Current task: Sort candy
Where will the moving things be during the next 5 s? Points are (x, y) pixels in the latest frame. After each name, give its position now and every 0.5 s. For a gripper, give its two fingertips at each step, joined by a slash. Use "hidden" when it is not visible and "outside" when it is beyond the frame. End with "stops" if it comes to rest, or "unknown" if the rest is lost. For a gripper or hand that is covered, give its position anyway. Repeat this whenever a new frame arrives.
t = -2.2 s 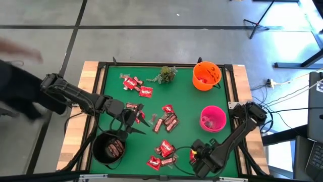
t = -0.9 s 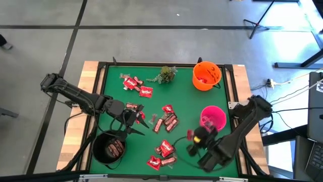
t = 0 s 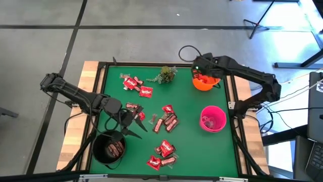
clear-wrapped candy roll: (153, 119) (153, 119) (153, 119) (153, 119) (153, 119) hidden hidden hidden (157, 129) stops
robot's left gripper: (146, 132)/(141, 138) (146, 131)/(142, 137) (146, 115)/(144, 122) (151, 118)/(150, 123) (153, 115)/(153, 120) (153, 115)/(154, 120) (154, 117)/(155, 120) (159, 116)/(159, 116) (161, 129)/(161, 129) (159, 129)/(159, 129) (159, 128)/(159, 128)
robot's right gripper: (204, 68)/(206, 68) (202, 69)/(209, 66) (189, 84)/(195, 79) (181, 113)/(184, 107) (180, 116)/(183, 109) (179, 116)/(183, 110) (178, 117)/(182, 111) (177, 125)/(181, 118) (163, 127)/(167, 121) (160, 132)/(164, 125) (158, 135)/(162, 128)

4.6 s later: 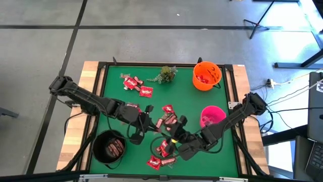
clear-wrapped candy roll: (157, 130) (157, 128) (157, 128) (157, 129) hidden hidden hidden (207, 120) hidden hidden hidden
robot's left gripper: (159, 129)/(159, 129) (159, 128)/(159, 128) (158, 130)/(158, 131) (159, 129)/(158, 131) (150, 118)/(148, 125) (140, 116)/(137, 123) (140, 117)/(137, 124) (142, 119)/(140, 126) (152, 121)/(150, 127) (157, 120)/(157, 125) (158, 117)/(159, 124)
robot's right gripper: (160, 133)/(163, 127) (159, 133)/(162, 127) (156, 129)/(159, 123) (158, 128)/(158, 127) (170, 120)/(170, 119) (195, 113)/(196, 112) (212, 114)/(212, 114) (208, 120)/(213, 118) (185, 117)/(189, 113) (180, 121)/(183, 116) (179, 121)/(183, 117)

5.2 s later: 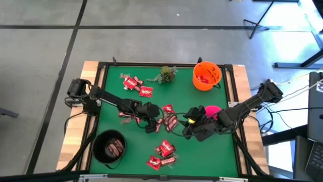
brown candy bar: (158, 125) (160, 125) (160, 124) (139, 132) (118, 139) (108, 147) (112, 154) stops
robot's left gripper: (158, 117)/(159, 124) (159, 121)/(160, 128) (159, 122)/(160, 125) (151, 119)/(151, 119) (115, 134)/(114, 135) (105, 144)/(103, 146) (111, 138)/(108, 143) (126, 124)/(124, 130) stops
robot's right gripper: (179, 121)/(183, 117) (179, 121)/(182, 117) (179, 122)/(182, 118) (179, 123)/(182, 118) (179, 123)/(183, 118) (179, 123)/(183, 118) (175, 129)/(178, 124) (175, 135)/(178, 129) (175, 129)/(176, 124) (174, 125)/(175, 119) (175, 126)/(176, 122)

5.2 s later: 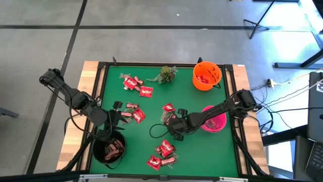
brown candy bar: hidden hidden (153, 123) (153, 123) (153, 125) (156, 128) (157, 130) (158, 130) (155, 132) (125, 142) (112, 147)
robot's left gripper: (127, 123)/(125, 129) (128, 123)/(126, 129) (144, 128)/(141, 133) (151, 123)/(148, 130) (154, 123)/(151, 129) (156, 125)/(153, 130) (156, 133)/(152, 138) (158, 124)/(154, 129) (155, 128)/(155, 128) (126, 137)/(126, 137) (105, 140)/(104, 142)
robot's right gripper: (175, 126)/(176, 125) (166, 123)/(166, 123) (159, 121)/(159, 120) (159, 121)/(159, 121) (157, 122)/(157, 122) (158, 123)/(158, 123) (164, 122)/(164, 122) (166, 123)/(166, 123) (168, 124)/(168, 124) (171, 125)/(171, 125) (171, 125)/(171, 125)

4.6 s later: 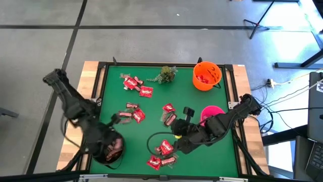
brown candy bar: (118, 145) (111, 147) (108, 149) stops
robot's left gripper: (117, 140)/(117, 140) (105, 137)/(103, 141) (114, 128)/(111, 134) (116, 116)/(114, 123) (118, 114)/(116, 122) (120, 112)/(119, 119) (124, 111)/(123, 118) (124, 115)/(122, 122) (126, 120)/(124, 127) stops
robot's right gripper: (171, 125)/(171, 125) (171, 125)/(171, 125) (173, 125)/(174, 123) (172, 123)/(175, 117) (168, 121)/(172, 115) (170, 121)/(174, 116) (172, 121)/(172, 120) (164, 122)/(164, 121) (164, 125)/(165, 123) (167, 129)/(170, 122) (169, 126)/(169, 125)

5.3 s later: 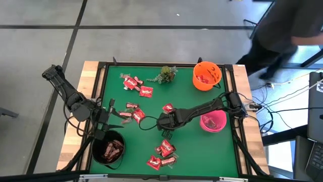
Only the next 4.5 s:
brown candy bar: hidden hidden (134, 128) (133, 127) (133, 125) (129, 123) (120, 128) (113, 136) (115, 146) (117, 148)
robot's left gripper: (126, 120)/(124, 127) (125, 119)/(123, 126) (122, 120)/(119, 127) (133, 125)/(131, 132) (134, 127)/(132, 132) (134, 128)/(134, 128) (130, 125)/(130, 125) (105, 145)/(105, 145) (108, 138)/(105, 143) (115, 123)/(112, 129)
robot's right gripper: (169, 125)/(169, 125) (154, 125)/(154, 125) (133, 132)/(133, 132) (133, 130)/(133, 130) (135, 126)/(135, 126) (135, 126)/(135, 126) (141, 128)/(142, 125) (150, 131)/(151, 126) (151, 131)/(153, 125) (166, 127)/(168, 122)

